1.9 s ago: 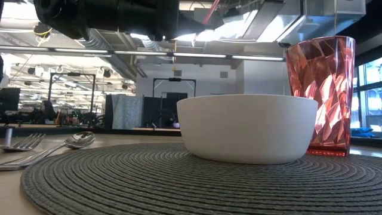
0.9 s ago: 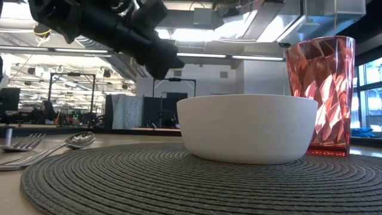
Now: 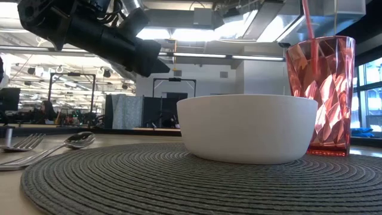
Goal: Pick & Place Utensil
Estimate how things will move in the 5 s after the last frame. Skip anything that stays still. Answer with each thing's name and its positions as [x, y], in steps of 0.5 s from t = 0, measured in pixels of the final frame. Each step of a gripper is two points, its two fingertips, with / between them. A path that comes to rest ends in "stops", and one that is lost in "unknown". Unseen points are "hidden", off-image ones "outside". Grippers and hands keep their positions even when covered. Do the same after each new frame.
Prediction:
red straw: [306, 9] [305, 23] [304, 37] [303, 48] [302, 55] [301, 63] [300, 66] stops
robot's left gripper: [170, 70]/[170, 70] [170, 70]/[170, 70] [171, 70]/[171, 70] [171, 70]/[171, 70] [169, 64]/[169, 64] [133, 8]/[133, 8] [113, 3]/[113, 3] [114, 44]/[114, 44] [106, 60]/[106, 60] [103, 98]/[90, 99] [86, 130]/[51, 134]
robot's right gripper: outside outside outside/[289, 5] outside outside outside outside outside outside stops

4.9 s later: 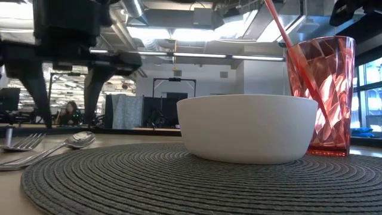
metal spoon: [49, 151] [49, 151] [46, 150] [74, 112] [110, 64] [181, 49] [275, 54] [300, 72] [306, 89] [308, 105] [294, 111]
metal fork: [12, 146] [12, 146] [5, 145] stops
robot's left gripper: [89, 126]/[55, 129] [75, 153]/[45, 156] [57, 154]/[54, 154] [66, 123]/[65, 123] [86, 79]/[85, 79] outside [287, 42]/[287, 41] [283, 95]/[283, 95] [280, 114]/[280, 114] [279, 119]/[278, 119] [240, 17]/[236, 15]

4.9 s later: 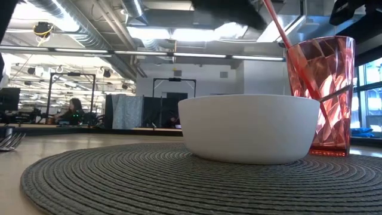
metal fork: [4, 145] [4, 145] [4, 145] [4, 145] [4, 145] [4, 145] [4, 145] [4, 145] [4, 145] [18, 119] [37, 85]
robot's left gripper: [264, 35]/[261, 33] [157, 43]/[157, 43] [110, 100]/[110, 100] [110, 63]/[110, 63] [93, 33]/[93, 33] [91, 37]/[91, 37] [95, 35]/[95, 35] [62, 76]/[54, 75] [4, 125]/outside outside outside
robot's right gripper: outside outside outside outside [327, 11]/[327, 11] [322, 17]/[322, 17] [323, 14]/[322, 15] stops

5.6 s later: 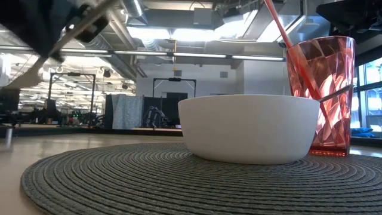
red straw: [300, 66] [300, 66] [300, 66] [300, 66] [300, 66] [309, 68] [319, 71] [324, 72] stops
metal spoon: [294, 111] [294, 111] [294, 111] [294, 111] [294, 111] [294, 111] [293, 111] [287, 112] [277, 113] [273, 113] [273, 113]
metal fork: [58, 45] [127, 28] [196, 11] [236, 28] [257, 46] [272, 55] [287, 63] [291, 75] [290, 90] [289, 96] [289, 96]
white bowl: [249, 128] [249, 128] [249, 128] [249, 128] [249, 128] [248, 128] [248, 128] [244, 128] [237, 128] stops
robot's left gripper: [55, 65]/[54, 64] outside outside [246, 12]/[246, 12] [265, 35]/[265, 35] [290, 21]/[289, 21] [293, 60]/[293, 60] [280, 95]/[279, 95] [294, 99]/[289, 100] [282, 28]/[280, 27] outside
robot's right gripper: [323, 12]/[323, 12] [323, 12]/[323, 12] [329, 6]/[329, 6] [331, 4]/[330, 4] stops

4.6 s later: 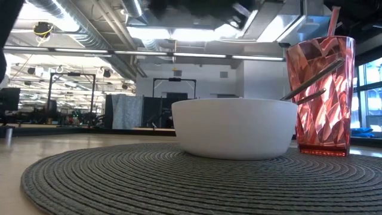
robot's left gripper: outside [161, 7]/[161, 7] [116, 13]/[116, 13] [102, 29]/[102, 29] [96, 40]/[96, 40] [96, 36]/[96, 36] [96, 50]/[96, 50] [97, 53]/[97, 53] [97, 56]/[97, 56] stops
robot's right gripper: [332, 3]/[332, 3] [332, 4]/[331, 5] [333, 3]/[333, 4] outside [326, 11]/[326, 11] outside [316, 15]/[316, 15] [299, 49]/[299, 49] [296, 62]/[296, 62] stops

